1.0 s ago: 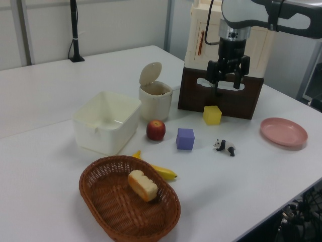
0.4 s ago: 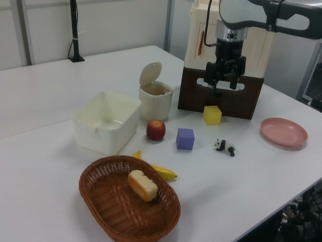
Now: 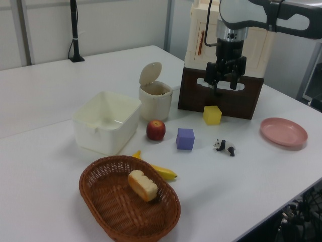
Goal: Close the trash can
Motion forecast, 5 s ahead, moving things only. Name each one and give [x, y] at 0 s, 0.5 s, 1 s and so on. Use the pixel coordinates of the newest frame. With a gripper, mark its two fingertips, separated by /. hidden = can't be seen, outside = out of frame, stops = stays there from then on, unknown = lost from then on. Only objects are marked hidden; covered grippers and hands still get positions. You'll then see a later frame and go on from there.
gripper: [232, 89]/[213, 95] [224, 95]/[220, 96] [213, 83]/[213, 83] [185, 60]/[185, 60] [170, 51]/[170, 51] [166, 53]/[165, 53] [160, 52]/[160, 52] [155, 53]/[155, 53] [155, 55]/[155, 55] [155, 61]/[155, 61] [156, 67]/[155, 67]

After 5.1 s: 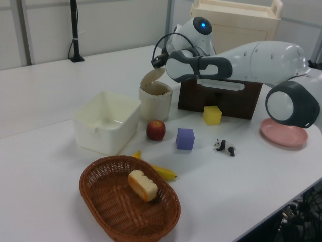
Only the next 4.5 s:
white trash can lid: [153, 76] [154, 79] [156, 84] [156, 87] stops
gripper: [156, 67]/[156, 67] [158, 73]/[158, 73] [161, 79]/[161, 79] [164, 86]/[164, 86] [165, 89]/[164, 89] [165, 90]/[165, 90] [169, 69]/[168, 69] [194, 80]/[193, 80] [228, 89]/[218, 94] [236, 84]/[221, 92]

